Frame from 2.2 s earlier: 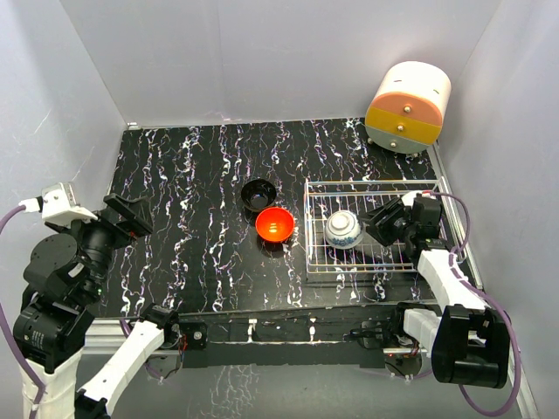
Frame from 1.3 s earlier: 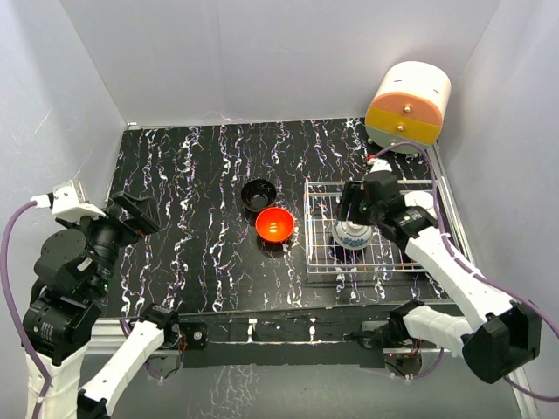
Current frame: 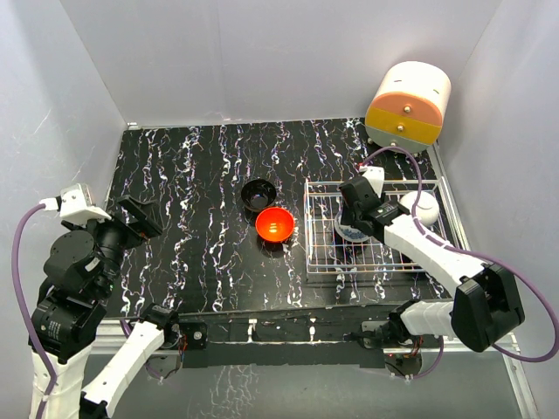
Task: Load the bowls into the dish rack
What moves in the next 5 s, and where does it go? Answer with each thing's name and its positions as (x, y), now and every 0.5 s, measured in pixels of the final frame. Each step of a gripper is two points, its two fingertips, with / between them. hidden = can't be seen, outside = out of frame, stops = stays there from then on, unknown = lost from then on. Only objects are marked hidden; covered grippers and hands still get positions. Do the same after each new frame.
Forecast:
blue and white patterned bowl: (354, 223) (372, 214) (376, 210) stops
red-orange bowl: (274, 224) (274, 224) (274, 224) (274, 224) (274, 224) (274, 224) (273, 225) (280, 214) (311, 210) (336, 227) (330, 237)
robot's left gripper: (121, 211)/(156, 201) (120, 212)/(155, 202) (120, 212)/(155, 202) (120, 212)/(155, 201) (112, 216)/(148, 205) (107, 222)/(143, 210) (105, 224)/(141, 211) (104, 224)/(141, 211) (110, 219)/(146, 208) (112, 216)/(148, 205) (114, 215)/(150, 204)
robot's right gripper: (351, 216)/(366, 218) (373, 204)/(388, 208) (365, 199)/(389, 205) (315, 184)/(341, 182) (253, 225)/(274, 213) (256, 236)/(269, 228) (260, 232)/(261, 231) (250, 224)/(251, 223) (321, 196)/(322, 196) (333, 221)/(334, 222) (331, 226)/(331, 227)

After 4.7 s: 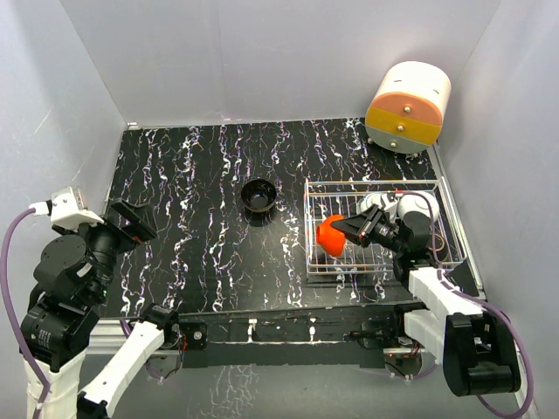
red-orange bowl: (332, 235) (328, 238) (334, 237) (341, 237) (346, 251) (350, 251) (350, 251) (350, 251) (363, 250) (385, 245) (385, 245)
robot's left gripper: (114, 215)/(150, 204) (114, 215)/(150, 204) (114, 215)/(150, 204) (114, 215)/(150, 204) (115, 215)/(151, 204) (119, 214)/(154, 203) (123, 212)/(158, 201) (126, 213)/(161, 203) (121, 217)/(156, 206) (118, 221)/(153, 210) (116, 222)/(152, 211)
robot's right gripper: (332, 223)/(332, 223) (330, 225)/(330, 226) (342, 220)/(342, 224) (352, 218)/(354, 225) (354, 230)/(358, 238) (368, 215)/(377, 222) (332, 221)/(344, 222) (324, 237)/(336, 237) (335, 240)/(349, 242) (360, 233)/(375, 238) (331, 213)/(351, 216)

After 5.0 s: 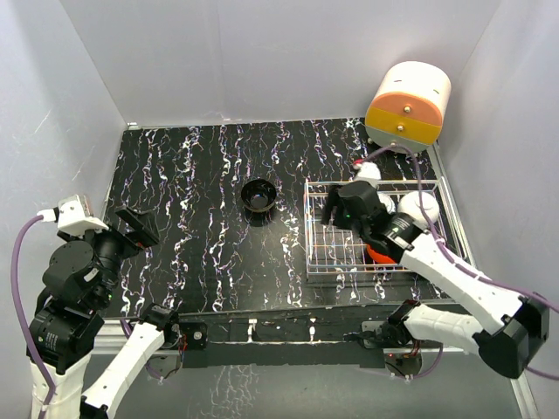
tan bowl with black interior: (259, 196) (259, 196) hidden hidden (259, 210) (282, 194) (333, 211) (332, 227) (331, 235) (332, 233) (335, 229)
robot's left gripper: (116, 222)/(151, 211) (109, 222)/(145, 210) (106, 225)/(142, 212) (105, 226)/(141, 213) (103, 227)/(139, 214) (104, 225)/(140, 212) (112, 216)/(148, 205) (114, 213)/(150, 203) stops
robot's right gripper: (323, 210)/(343, 212) (247, 198)/(264, 191) (243, 210)/(257, 201) (248, 208)/(254, 204) (244, 215)/(245, 215) (279, 196)/(279, 195) (334, 204)/(334, 204) (334, 218)/(334, 219) (332, 223)/(332, 223) (335, 220)/(335, 221) (343, 215)/(343, 219)

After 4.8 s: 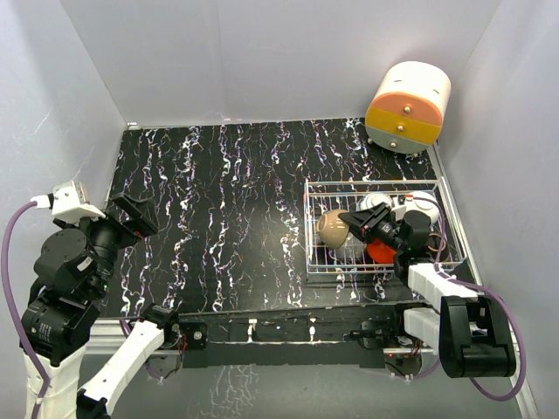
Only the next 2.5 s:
robot's left gripper: (115, 209)/(152, 199) (116, 210)/(152, 199) (120, 209)/(155, 199) (123, 208)/(158, 198) (127, 208)/(162, 198) (135, 206)/(170, 197)
robot's right gripper: (340, 215)/(341, 218) (349, 213)/(352, 221) (354, 214)/(361, 222) (358, 219)/(366, 226) (345, 199)/(366, 207) (282, 198)/(312, 192)

